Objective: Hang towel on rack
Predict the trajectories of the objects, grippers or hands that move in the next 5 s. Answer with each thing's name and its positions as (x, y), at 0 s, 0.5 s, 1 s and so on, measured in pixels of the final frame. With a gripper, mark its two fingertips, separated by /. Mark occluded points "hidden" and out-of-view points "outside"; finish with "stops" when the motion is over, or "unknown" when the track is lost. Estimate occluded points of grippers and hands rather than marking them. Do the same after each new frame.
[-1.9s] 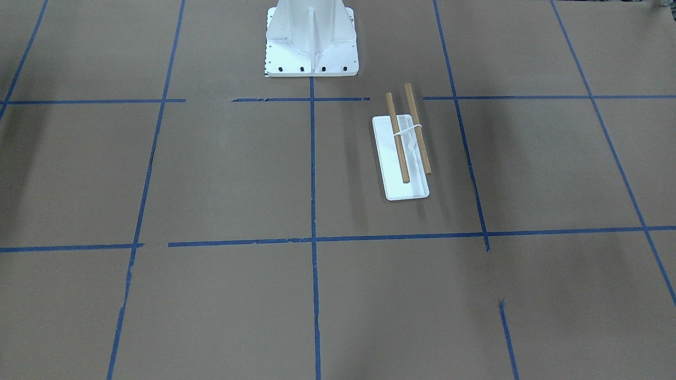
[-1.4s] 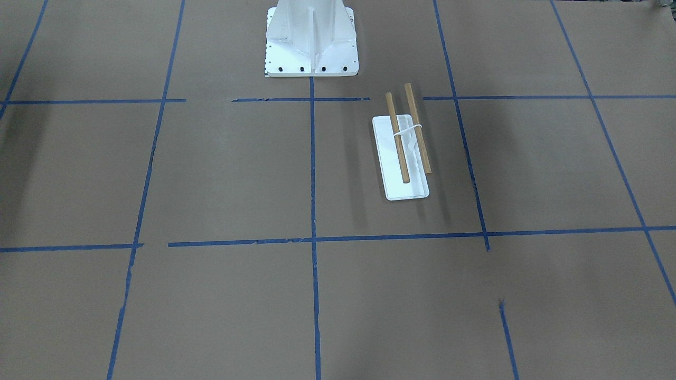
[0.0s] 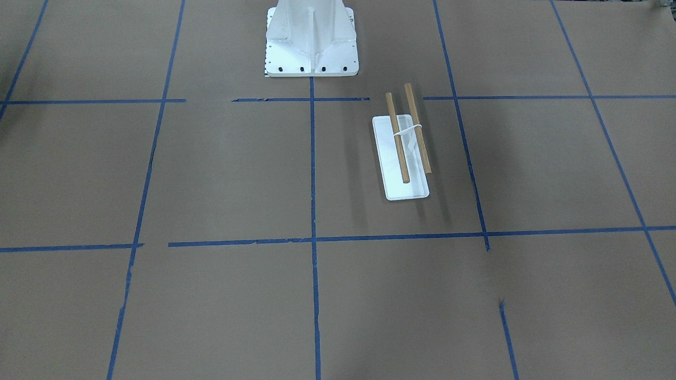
purple towel: hidden hidden hidden hidden hidden hidden (17, 274) (89, 247) (157, 218) (218, 185) (264, 157)
robot's left gripper: outside outside outside outside outside outside outside/(669, 188) (629, 201)/(592, 189) (488, 177)/(462, 169) (384, 153)/(357, 149) (350, 157)/(322, 158)
robot's right gripper: outside outside outside outside outside outside outside (92, 215)/(87, 217) (190, 177)/(186, 179) (234, 150)/(230, 152) (264, 127)/(260, 130)

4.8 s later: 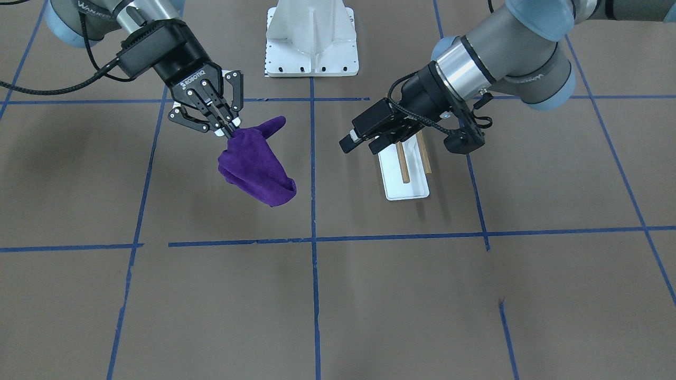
purple towel: (256, 165) (279, 144) (282, 141) (283, 139) (283, 146) (282, 156) (285, 166) (298, 170) (311, 174) (315, 148) (320, 122)
robot's left gripper: (358, 153)/(330, 152) (340, 158)/(311, 159) (321, 151)/(290, 151) (310, 145)/(282, 145) (292, 145)/(291, 145) (294, 146)/(294, 146) (299, 150)/(298, 150) (294, 146)/(293, 146) (287, 137)/(286, 137) (287, 119)/(286, 118) (314, 81)/(313, 81)
robot's right gripper: (255, 134)/(251, 136) (270, 122)/(266, 125) (272, 118)/(268, 120) (272, 117)/(269, 119) (273, 116)/(269, 119) (274, 112)/(266, 117) (279, 97)/(240, 123) (212, 107)/(170, 133) (90, 133)/(37, 149) (9, 140)/outside outside

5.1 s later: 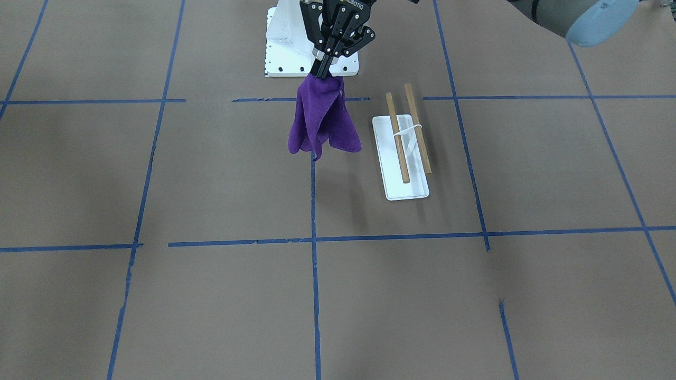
purple towel: (321, 117) (356, 115) (391, 114) (413, 119) (416, 127) (410, 131) (405, 135) stops
robot's left gripper: (318, 77)/(317, 77) (356, 63)/(356, 63) (409, 78)/(408, 78) (453, 90)/(453, 90) (471, 115)/(470, 115) (483, 122)/(483, 123) (489, 127)/(467, 134) (530, 132)/(486, 140) (586, 157)/(535, 158) (667, 176)/(612, 171) outside

